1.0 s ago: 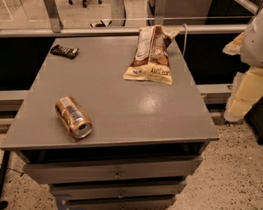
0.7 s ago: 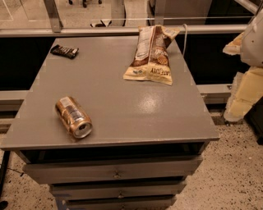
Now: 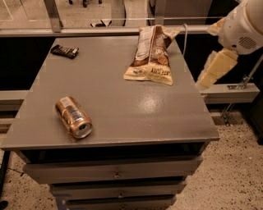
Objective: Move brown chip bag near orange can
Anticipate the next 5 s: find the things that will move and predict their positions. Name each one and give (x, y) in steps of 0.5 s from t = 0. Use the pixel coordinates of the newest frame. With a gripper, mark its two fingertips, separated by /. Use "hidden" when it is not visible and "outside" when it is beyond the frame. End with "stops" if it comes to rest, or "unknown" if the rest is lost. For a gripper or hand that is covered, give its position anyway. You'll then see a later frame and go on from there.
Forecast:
brown chip bag: (151, 55) (151, 55) (151, 55) (151, 55) (151, 55) (152, 55) (153, 55) (154, 51) (151, 42) (137, 56) (127, 72)
robot gripper with yellow fingers: (198, 87)/(208, 30) (175, 71)/(188, 30) (157, 62)/(171, 33) (149, 59)/(162, 35) (148, 58)/(159, 39) (147, 57)/(156, 44) (149, 54)/(156, 44) (150, 49)/(156, 41) (147, 40)/(151, 33) (137, 53)/(142, 43) (130, 68)/(134, 57)

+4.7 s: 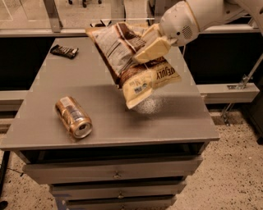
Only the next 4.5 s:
brown chip bag: (133, 63) (123, 77) (119, 84) (116, 89) (114, 93) (113, 96) (112, 99) stops
robot gripper with yellow fingers: (134, 59)/(139, 48) (127, 73)/(131, 61) (123, 81)/(127, 69) (119, 86)/(123, 73) (115, 90)/(120, 77) (114, 93)/(118, 78) (113, 98)/(114, 75) (135, 96)/(134, 63) (157, 93)/(155, 51) (172, 91)/(169, 43)

